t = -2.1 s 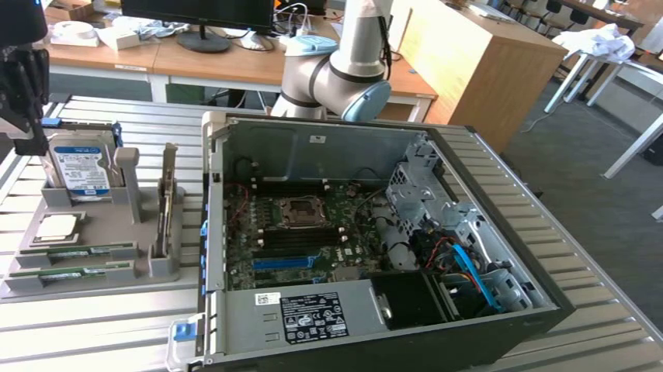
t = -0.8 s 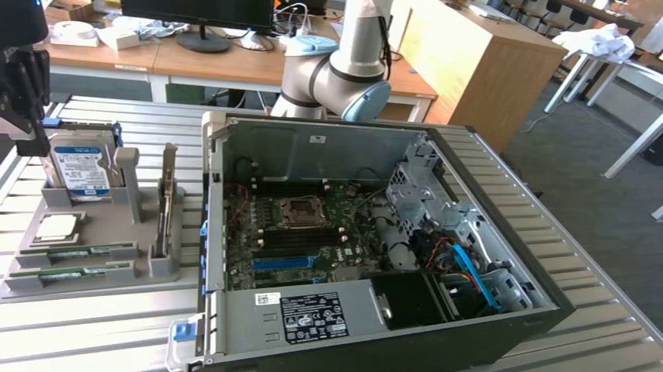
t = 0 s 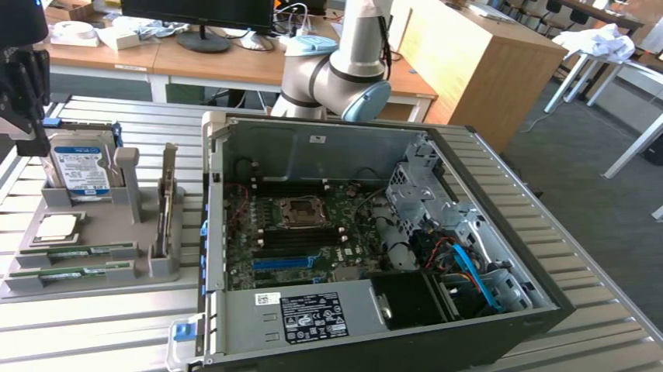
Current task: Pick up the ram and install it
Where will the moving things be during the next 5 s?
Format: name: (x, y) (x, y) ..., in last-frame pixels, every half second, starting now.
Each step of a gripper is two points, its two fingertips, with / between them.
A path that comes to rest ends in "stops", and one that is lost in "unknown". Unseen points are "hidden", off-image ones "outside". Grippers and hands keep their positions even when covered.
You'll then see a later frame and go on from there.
gripper: (38, 153)/(38, 154) (41, 149)/(35, 159) (42, 148)/(36, 160) (45, 149)/(39, 160) (45, 150)/(39, 161) (46, 153)/(41, 164) (48, 156)/(42, 167) (49, 159)/(43, 170) (50, 161)/(44, 172) stops

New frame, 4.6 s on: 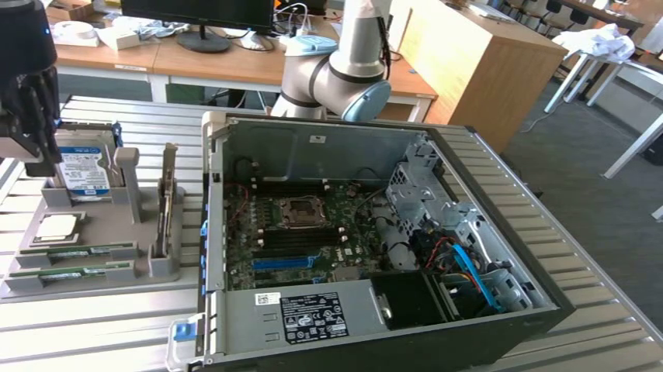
gripper: (51, 164)/(45, 175) (51, 166)/(46, 177) (52, 167)/(46, 178) (52, 168)/(47, 180) (53, 170)/(47, 181) (53, 171)/(48, 182) (54, 172)/(48, 184) (55, 175)/(49, 186) (55, 177)/(50, 188) (56, 179)/(51, 191) (57, 182)/(52, 194)

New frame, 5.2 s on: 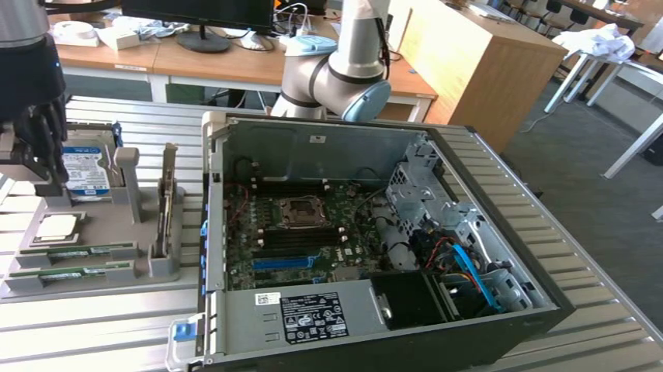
gripper: (58, 183)/(53, 195) (59, 186)/(54, 197) (60, 188)/(55, 200) (60, 191)/(56, 202) (62, 194)/(57, 205) (63, 197)/(58, 208) (64, 199)/(59, 211) (65, 202)/(60, 214) (65, 204)/(61, 216) stops

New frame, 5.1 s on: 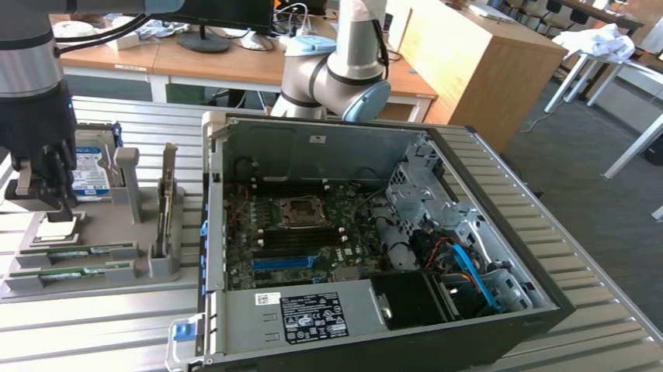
gripper: (67, 209)/(63, 221) (68, 211)/(64, 223) (69, 213)/(64, 225) (69, 215)/(65, 227) (70, 217)/(66, 228) (71, 218)/(67, 230) (71, 220)/(67, 232) (72, 222)/(68, 233) (72, 223)/(68, 234) (72, 224)/(68, 236) (70, 228)/(66, 240)

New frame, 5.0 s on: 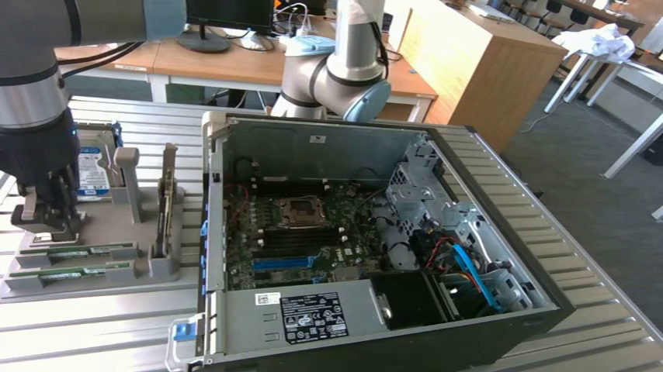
gripper: (70, 228)/(66, 240) (69, 232)/(65, 244) (68, 235)/(63, 247) (67, 236)/(63, 248) (67, 237)/(63, 249) (69, 241)/(65, 253) (70, 244)/(66, 256) (70, 245)/(66, 257) (69, 247)/(65, 260) stops

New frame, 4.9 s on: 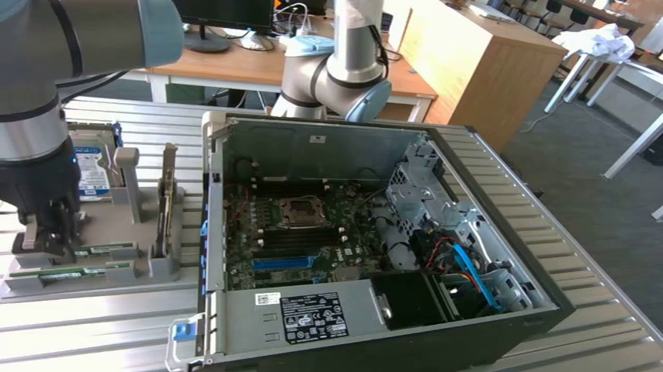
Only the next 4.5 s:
gripper: (71, 250)/(66, 263) (72, 253)/(68, 266) (73, 256)/(69, 269) (74, 259)/(70, 271) (75, 261)/(71, 274) (75, 263)/(72, 275) (76, 263)/(72, 275) (78, 263)/(75, 275) (82, 263)/(78, 275) (86, 263)/(82, 276)

